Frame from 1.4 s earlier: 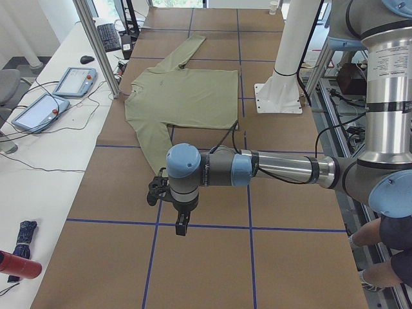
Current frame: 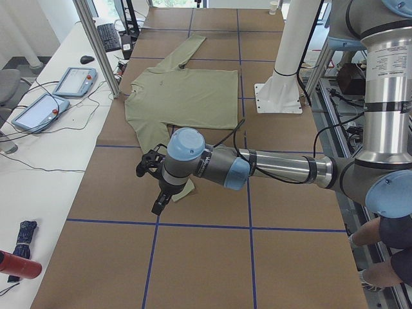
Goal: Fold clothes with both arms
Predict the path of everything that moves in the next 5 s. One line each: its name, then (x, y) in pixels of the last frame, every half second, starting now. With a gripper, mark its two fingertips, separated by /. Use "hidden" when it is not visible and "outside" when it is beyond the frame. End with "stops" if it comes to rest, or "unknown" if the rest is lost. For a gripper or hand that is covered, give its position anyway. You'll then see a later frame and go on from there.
robot's right gripper: (198, 8)/(196, 3) (194, 24)/(193, 19) (192, 34)/(192, 30) (193, 36)/(193, 32) (193, 36)/(193, 32) (193, 36)/(193, 33) (193, 37)/(194, 34) (194, 38)/(194, 35) (193, 36)/(193, 36) (188, 33)/(188, 33) (180, 26)/(180, 26)

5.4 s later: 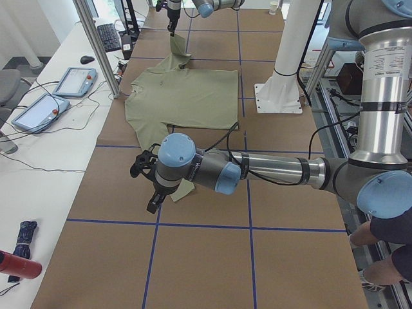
robot's left gripper: (154, 208)/(168, 187) (154, 208)/(168, 187) (155, 210)/(168, 188) (156, 210)/(169, 189) (153, 207)/(167, 186) (132, 182)/(147, 163) (157, 155)/(166, 138) (182, 165)/(187, 149) (187, 187)/(194, 172) (189, 194)/(196, 181) (191, 193)/(195, 185)
robot's right gripper: (172, 36)/(172, 36) (150, 51)/(150, 51) (153, 76)/(153, 76) (159, 87)/(159, 87) (156, 90)/(158, 87) (151, 85)/(157, 76) (147, 55)/(151, 46) (154, 37)/(156, 30) stops

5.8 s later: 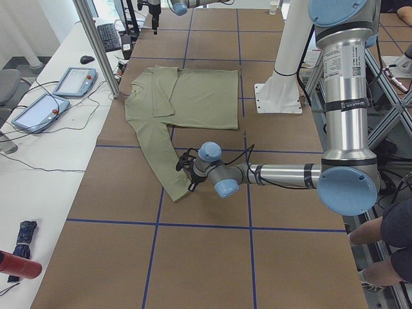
robot's left gripper: (192, 187)/(192, 186) (171, 165)/(171, 165) (150, 116)/(150, 116) (150, 74)/(150, 74) (163, 63)/(163, 63) (173, 63)/(173, 63) (176, 61)/(178, 55) (163, 73)/(170, 62) (139, 100)/(150, 90) (128, 120)/(142, 109) (128, 120)/(142, 110)
robot's right gripper: (155, 35)/(157, 28) (157, 35)/(159, 28) (158, 31)/(159, 24) (158, 28)/(159, 21) (158, 28)/(159, 21) (158, 28)/(159, 21) (158, 29)/(160, 22) (159, 36)/(160, 29) (161, 52)/(162, 44) (171, 73)/(172, 62) (175, 84)/(174, 75)

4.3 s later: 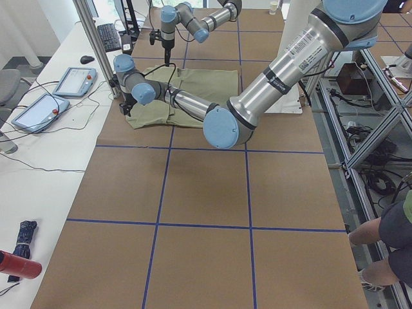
robot's right gripper: (167, 65)/(168, 56) (174, 81)/(174, 70) (172, 88)/(172, 79) (174, 91)/(173, 83) (175, 92)/(175, 86) (175, 92)/(175, 86) (176, 90)/(176, 89) (173, 85)/(173, 85) (165, 72)/(165, 72) (162, 67)/(162, 67) (161, 67)/(161, 67)

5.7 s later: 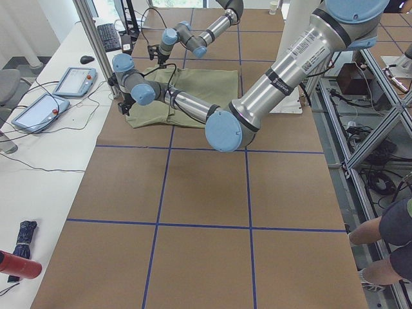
robot's left gripper: (129, 115)/(142, 105) (139, 109)/(149, 97) (172, 111)/(178, 98) (204, 115)/(206, 99) (221, 126)/(220, 112) (229, 129)/(228, 115) (232, 130)/(231, 118) (233, 130)/(232, 118) (235, 130)/(234, 118) (235, 126)/(235, 123) (235, 122)/(235, 122)
robot's right gripper: (160, 68)/(159, 65) (163, 66)/(163, 58) (185, 57)/(189, 52) (209, 55)/(214, 52) (215, 58)/(220, 56) stops

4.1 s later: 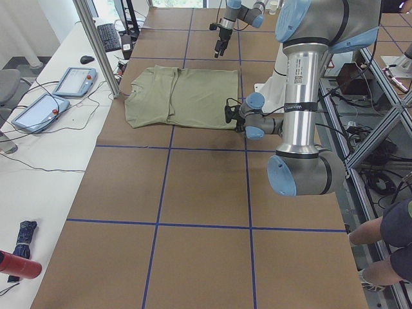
olive green long-sleeve shirt: (180, 98) (180, 98) (180, 97) (179, 97) (179, 96) (178, 95) (178, 95) (178, 95) (181, 95) (191, 93) (191, 97)
robot's left gripper: (235, 130)/(234, 119) (235, 125)/(235, 124) (235, 119)/(235, 119) (234, 109)/(234, 109) (233, 105)/(233, 105) (233, 105)/(233, 104) (233, 106)/(233, 105) (233, 106)/(233, 106) (235, 103)/(235, 102) (250, 80)/(250, 79) (222, 83)/(222, 83)
robot's right gripper: (215, 58)/(220, 57) (215, 58)/(220, 57) (216, 60)/(221, 58) (220, 64)/(227, 62) (227, 71)/(233, 69) (231, 74)/(236, 71) (233, 74)/(236, 72) (235, 72)/(235, 72) (236, 67)/(236, 67) (241, 45)/(241, 45) (225, 40)/(225, 40)

